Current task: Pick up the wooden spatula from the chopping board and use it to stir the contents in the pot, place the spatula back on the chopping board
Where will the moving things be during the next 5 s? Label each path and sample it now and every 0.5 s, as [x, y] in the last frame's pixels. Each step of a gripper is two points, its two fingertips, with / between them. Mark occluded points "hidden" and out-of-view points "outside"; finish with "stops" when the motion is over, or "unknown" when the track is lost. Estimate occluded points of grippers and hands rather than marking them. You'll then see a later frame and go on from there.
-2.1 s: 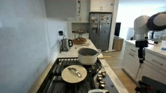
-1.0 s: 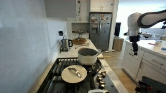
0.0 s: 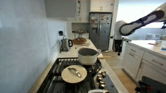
gripper: [116, 52]/[119, 55] [113, 52]/[116, 55] [112, 54]/[115, 56] [109, 55]/[112, 58] [107, 55]/[110, 58] [106, 55]/[108, 59] [107, 56]/[109, 59] [107, 58]/[108, 60] [107, 58]/[108, 60] [107, 59]/[107, 59] [106, 57]/[107, 58]

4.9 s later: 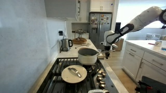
wooden spatula: [97, 56] [96, 52] [96, 50] [97, 47] [99, 43] [105, 41] [110, 39] [110, 39] [110, 38] [108, 38] [105, 39]
gripper: [106, 58]/[107, 59] [105, 54]/[106, 55] [105, 52]/[106, 53] [105, 49]/[106, 50] [107, 45]/[108, 46] [114, 41]/[115, 42] [121, 39]/[122, 40] [121, 39]/[122, 40] [121, 39]/[122, 40] [120, 35]/[121, 37] [116, 35]/[118, 36]

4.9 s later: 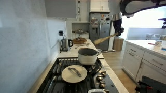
wooden spatula: [106, 38] [102, 41] [99, 44] [98, 45] [96, 47] [94, 50] [92, 51] [90, 50] [90, 49] [94, 47] [96, 47]
gripper: [118, 34]/[119, 35] [113, 36]/[115, 38] [109, 38]/[111, 39] [107, 38]/[109, 39] [105, 40]/[107, 41] [102, 42]/[104, 43] [99, 44]/[101, 45] [96, 44]/[98, 45] [98, 42]/[99, 43] [103, 38]/[104, 39] [103, 36]/[105, 36]

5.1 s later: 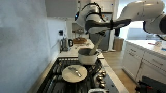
wooden spatula: [96, 47] [94, 51] [93, 52] [91, 50] [90, 50] [90, 50] [91, 49] [93, 49] [94, 48] [93, 47] [93, 45]
gripper: [103, 36]/[105, 37] [101, 40]/[103, 40] [98, 42]/[100, 43] [96, 43]/[98, 43] [95, 43]/[97, 44] [96, 42]/[98, 43] [98, 40]/[99, 41] [99, 38]/[101, 38] [99, 37]/[101, 38] [100, 37]/[102, 38] [102, 37]/[103, 38]

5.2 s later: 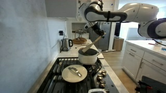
wooden spatula: [93, 44] [91, 39] [92, 36] [95, 35] [96, 36] [97, 38] [99, 41] [102, 43] [103, 47] [104, 49] [103, 50]
gripper: [102, 38]/[103, 38] [101, 37]/[102, 38] [101, 36]/[102, 37] [106, 35]/[106, 36] [106, 36]/[106, 37] [106, 39]/[107, 40] [108, 40]/[109, 41] [111, 43]/[112, 44] [113, 46]/[113, 47] [113, 48]/[114, 49] [112, 50]/[113, 50]

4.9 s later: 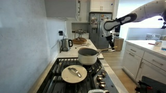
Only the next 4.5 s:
wooden spatula: [103, 50] [102, 51] [101, 53] [102, 54] [101, 55] [101, 55] [101, 55] [101, 55] [101, 56] [101, 57]
gripper: [113, 49]/[113, 50] [110, 51]/[111, 52] [110, 52]/[111, 53] [111, 53]/[111, 54] [110, 55]/[110, 56] [108, 56]/[109, 56] [109, 55]/[109, 56] [109, 56]/[110, 57] stops

